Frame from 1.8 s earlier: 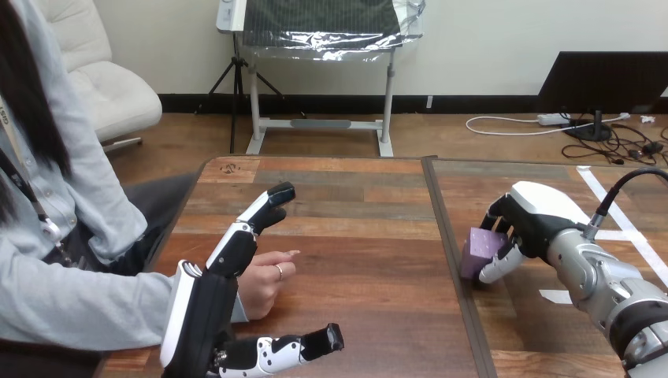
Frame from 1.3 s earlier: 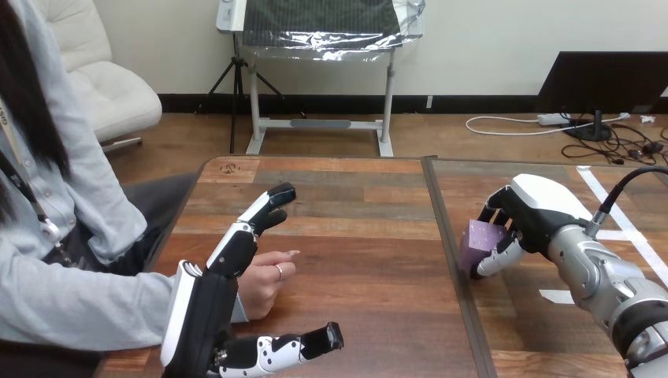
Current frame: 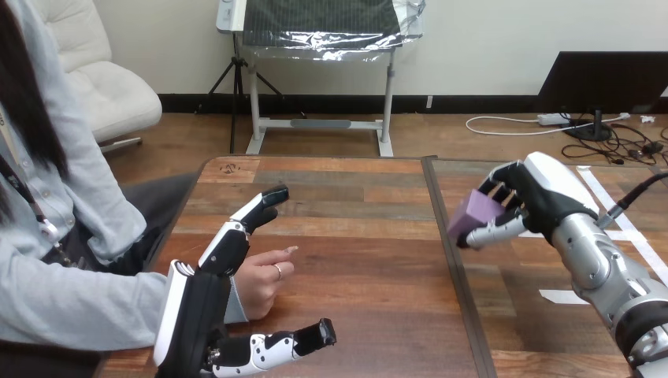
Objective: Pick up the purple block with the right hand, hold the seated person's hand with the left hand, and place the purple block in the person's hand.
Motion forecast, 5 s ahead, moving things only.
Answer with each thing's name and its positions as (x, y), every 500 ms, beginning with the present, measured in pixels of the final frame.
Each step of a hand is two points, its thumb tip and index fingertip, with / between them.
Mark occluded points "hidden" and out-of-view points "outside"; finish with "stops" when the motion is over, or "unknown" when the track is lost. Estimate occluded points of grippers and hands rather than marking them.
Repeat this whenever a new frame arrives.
purple block: (475, 218) (470, 196) (470, 181) (472, 177) (467, 183) (457, 188) (447, 197) (443, 208) (444, 215) stops
left robot hand: (330, 331)/(285, 192) (327, 331)/(282, 192) (321, 327)/(274, 191) (314, 316)/(263, 185) (297, 307)/(243, 181) (271, 304)/(218, 180) (253, 298)/(210, 178) (247, 292)/(224, 181) (244, 300)/(237, 197) (245, 323)/(248, 231) (235, 333)/(249, 253)
right robot hand: (460, 242)/(477, 192) (454, 220)/(474, 170) (453, 205)/(477, 156) (453, 200)/(480, 151) (448, 206)/(475, 158) (439, 211)/(465, 163) (430, 219)/(456, 171) (426, 229)/(452, 182) (427, 238)/(453, 190) stops
human hand with ring: (296, 247)/(288, 269) (297, 250)/(288, 270) (298, 250)/(289, 270) (299, 251)/(289, 270) (299, 251)/(289, 270) (299, 251)/(290, 270) (302, 251)/(293, 270) (306, 255)/(295, 272) (310, 266)/(296, 279) (312, 273)/(299, 282) (314, 275)/(301, 284)

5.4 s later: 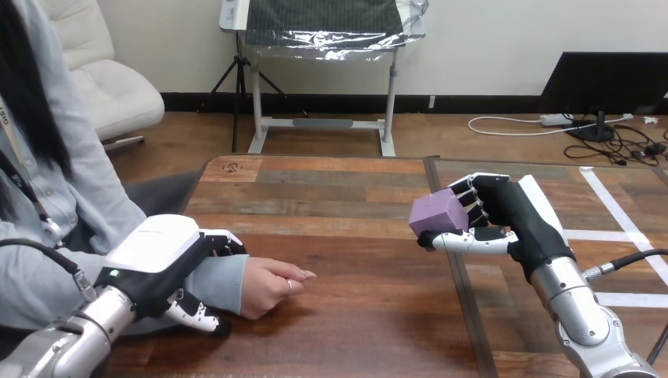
purple block: (437, 216) (437, 217) (436, 218) (436, 218) (435, 218) (426, 220) (414, 226) (403, 229) (389, 233) (372, 241) (352, 258)
left robot hand: (227, 328)/(246, 254) (222, 321)/(239, 256) (220, 317)/(231, 259) (218, 316)/(227, 260) (216, 315)/(223, 260) (216, 315)/(224, 260) (219, 320)/(229, 262) (232, 326)/(243, 263) (246, 321)/(258, 254) (258, 311)/(270, 244) (265, 311)/(278, 244)
right robot hand: (422, 239)/(448, 189) (422, 241)/(447, 190) (421, 242)/(445, 190) (421, 242)/(445, 190) (420, 242)/(444, 190) (410, 244)/(433, 192) (400, 250)/(421, 196) (389, 253)/(409, 200) (376, 259)/(395, 205) (359, 268)/(377, 213) (339, 284)/(357, 228)
human hand with ring: (315, 276)/(301, 285) (317, 280)/(301, 289) (316, 283)/(300, 292) (314, 283)/(299, 293) (311, 275)/(300, 290) (306, 265)/(319, 294) (308, 258)/(336, 329) (318, 254)/(350, 335) (330, 243)/(367, 330) (342, 230)/(378, 324) (350, 229)/(379, 334)

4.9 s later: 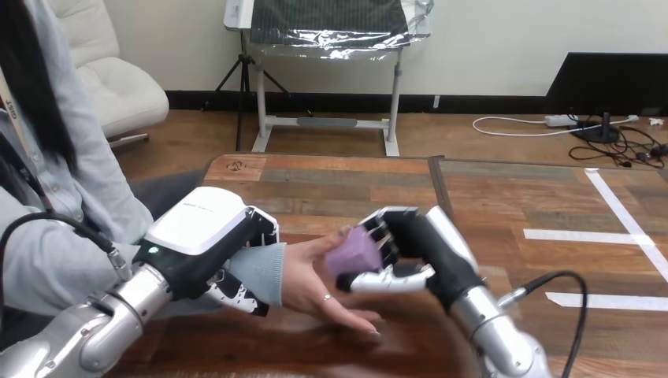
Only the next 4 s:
purple block: (353, 256) (348, 265) (344, 274) (342, 280) (342, 283) (342, 286) (343, 279) (345, 268) (344, 253)
left robot hand: (265, 310)/(278, 243) (266, 313)/(280, 246) (268, 315)/(282, 249) (269, 318)/(283, 252) (269, 321)/(284, 254) (269, 324)/(285, 257) (277, 320)/(294, 248) (288, 312)/(304, 217) (303, 309)/(310, 183)
right robot hand: (340, 282)/(358, 227) (336, 291)/(355, 233) (332, 300)/(351, 239) (330, 305)/(350, 242) (330, 308)/(350, 244) (329, 310)/(351, 246) (330, 307)/(341, 238) (335, 299)/(350, 219) (345, 286)/(368, 202)
human hand with ring: (350, 228)/(379, 333) (351, 234)/(378, 339) (353, 240)/(377, 344) (354, 243)/(376, 350) (354, 245)/(374, 356) (355, 247)/(373, 362) (353, 240)/(372, 357) (353, 228)/(372, 346) (350, 212)/(373, 325)

